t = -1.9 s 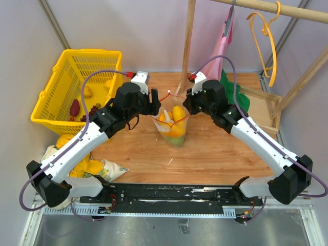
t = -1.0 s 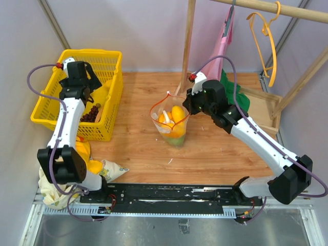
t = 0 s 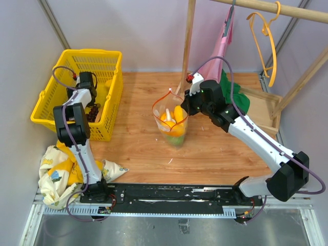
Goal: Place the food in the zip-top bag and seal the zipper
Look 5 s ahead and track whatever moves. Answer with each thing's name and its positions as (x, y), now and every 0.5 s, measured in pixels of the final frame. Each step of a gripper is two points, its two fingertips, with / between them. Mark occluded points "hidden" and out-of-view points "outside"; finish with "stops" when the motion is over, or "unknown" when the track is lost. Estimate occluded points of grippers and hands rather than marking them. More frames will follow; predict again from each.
purple sweet potato: hidden hidden hidden hidden (101, 70) (126, 80) (154, 89) (170, 99) (171, 105) (174, 111) (175, 113)
robot's left gripper: (70, 108)/(83, 106) (71, 111)/(80, 110) (76, 109)/(84, 108) (75, 89)/(84, 86) (88, 81)/(96, 77) (123, 88)/(131, 85) (154, 100)/(161, 99) (167, 108)/(174, 106) (167, 114)/(175, 112) (162, 113)/(174, 111) (148, 111)/(161, 110)

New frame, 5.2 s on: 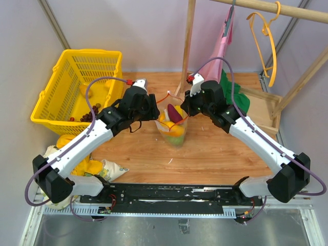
yellow potato-shaped toy food: (86, 91) (86, 91) (86, 91) hidden hidden hidden hidden hidden hidden hidden (97, 72)
robot's left gripper: (149, 112)/(159, 112) (165, 114)/(165, 114) (165, 114)/(165, 114) (155, 109)/(164, 109) (120, 91)/(136, 88) (83, 87)/(99, 79) (78, 92)/(91, 85) (79, 95)/(90, 90) (83, 97)/(90, 93) (79, 84)/(88, 79) (93, 82)/(102, 78)

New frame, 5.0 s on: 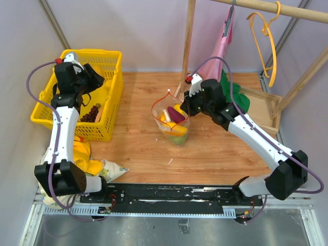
clear zip-top bag with orange zipper: (172, 117) (172, 117) (172, 118) (172, 118) (172, 118) (172, 119) (172, 119) (171, 121) (169, 125) (167, 127) (165, 131)
yellow potato-shaped toy food: (97, 72) (134, 85) (159, 101) (169, 106) (162, 114) (162, 115) (161, 115) (161, 118) (162, 117) (158, 121) (155, 126)
robot's left gripper: (95, 82)/(103, 78) (132, 92)/(140, 91) (161, 108)/(168, 108) (162, 112)/(172, 110) (156, 108)/(169, 108) (150, 99)/(164, 102) (162, 99)/(163, 99) (157, 107)/(157, 107) (156, 111)/(156, 111) (153, 114)/(153, 114) (146, 111)/(152, 110)
robot's right gripper: (180, 107)/(181, 107) (180, 107)/(180, 107) (180, 107)/(180, 107) (180, 107)/(180, 107) (180, 108)/(180, 108) (180, 109)/(181, 109) (180, 109)/(180, 109) (172, 112)/(179, 106) (166, 131)/(177, 114) (158, 132)/(162, 122) (166, 130)/(166, 130)

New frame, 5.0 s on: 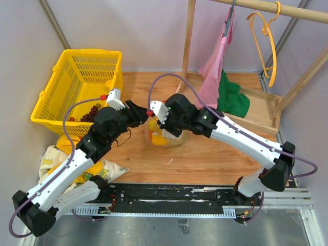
clear zip-top bag with orange zipper: (165, 131) (165, 133) (165, 135) (165, 137) (161, 140) (162, 141) (163, 143) (163, 143) (164, 143) (165, 142) (165, 140)
purple sweet potato: hidden hidden hidden (164, 128) (161, 133) (158, 137) (155, 141) (155, 141) (156, 141) (157, 139) (157, 136)
yellow potato-shaped toy food: (155, 126) (156, 129) (156, 131) (157, 134) (155, 137) (152, 140) (150, 143) (150, 143) (150, 143) (151, 141) (151, 137)
robot's left gripper: (146, 111)/(152, 109) (139, 122)/(148, 125) (147, 129)/(154, 135) (152, 131)/(155, 135) (152, 134)/(152, 134) (152, 136)/(152, 136) (153, 137)/(153, 137) (152, 137)/(152, 137) (152, 138)/(152, 138) (150, 136)/(150, 136) (147, 132)/(147, 132)
robot's right gripper: (166, 130)/(166, 130) (171, 134)/(171, 133) (173, 135)/(173, 135) (174, 139)/(175, 138) (172, 140)/(174, 135) (159, 135)/(159, 125) (144, 137)/(142, 129) (144, 140)/(143, 135) (145, 138)/(144, 137) (150, 135)/(150, 133) (161, 129)/(161, 127)

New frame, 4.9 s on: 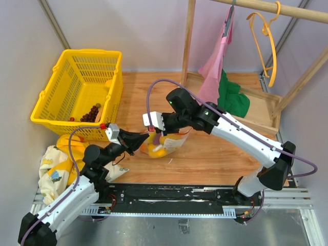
clear zip-top bag with orange zipper: (165, 141) (166, 139) (166, 137) (170, 137) (172, 139) (171, 139) (168, 138) (164, 131) (164, 117) (167, 124) (173, 143)
purple sweet potato: (157, 137) (157, 134) (157, 132) (163, 133) (164, 134) (162, 135) (159, 133) (153, 126) (153, 112) (161, 117) (170, 143)
yellow potato-shaped toy food: (151, 138) (151, 134) (152, 131) (159, 130) (159, 131) (158, 132) (154, 131) (151, 123) (153, 108) (159, 115) (177, 151)
robot's left gripper: (148, 134)/(148, 134) (144, 130)/(144, 130) (141, 126)/(142, 126) (135, 114)/(146, 121) (153, 120)/(160, 135) (160, 128)/(162, 134) (158, 127)/(158, 127) (149, 118)/(149, 118) (150, 103)/(150, 103) (155, 119)/(155, 120) (148, 123)/(155, 132)
robot's right gripper: (158, 130)/(158, 129) (170, 127)/(170, 126) (174, 127)/(174, 125) (177, 126)/(177, 124) (176, 128)/(176, 126) (174, 129)/(174, 127) (177, 127)/(177, 126) (189, 119)/(189, 117) (189, 101)/(190, 100) (192, 117)/(193, 116) (194, 126)/(202, 118)

